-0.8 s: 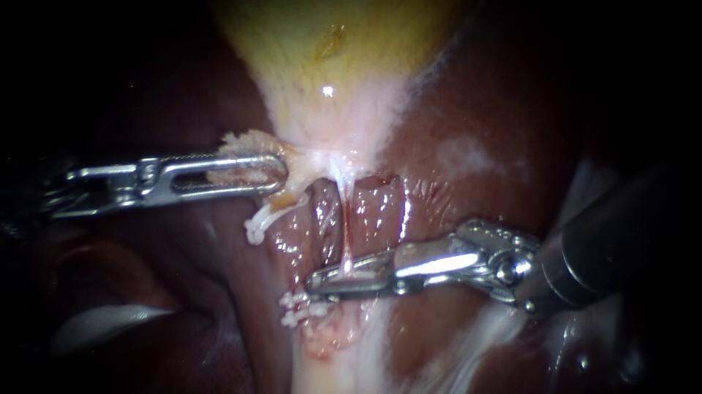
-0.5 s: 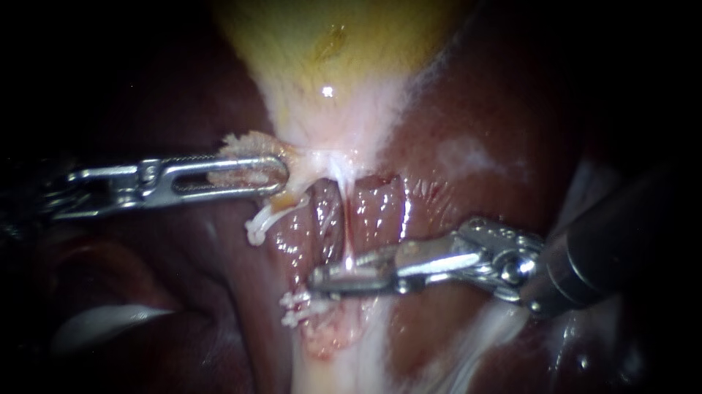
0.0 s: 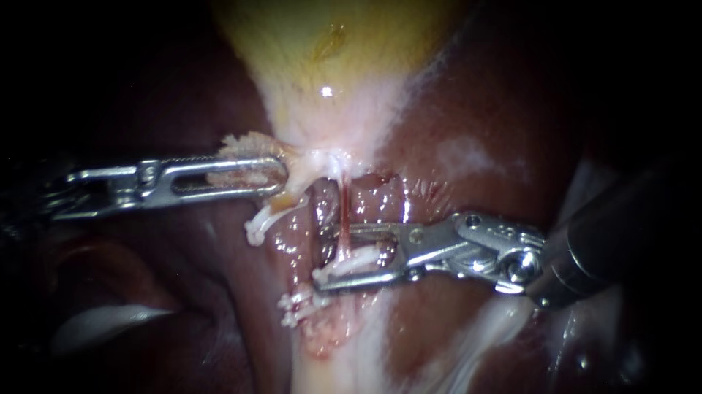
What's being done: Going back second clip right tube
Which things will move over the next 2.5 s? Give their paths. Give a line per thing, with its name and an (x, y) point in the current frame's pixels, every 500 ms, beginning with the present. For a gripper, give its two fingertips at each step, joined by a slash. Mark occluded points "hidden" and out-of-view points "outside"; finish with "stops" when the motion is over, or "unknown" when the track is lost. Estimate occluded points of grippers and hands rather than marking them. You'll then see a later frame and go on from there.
right gripper: (321, 231)/(316, 287) (327, 242)/(321, 303) (339, 245)/(330, 308) (376, 215)/(366, 277) (409, 196)/(411, 264) (424, 189)/(427, 260)

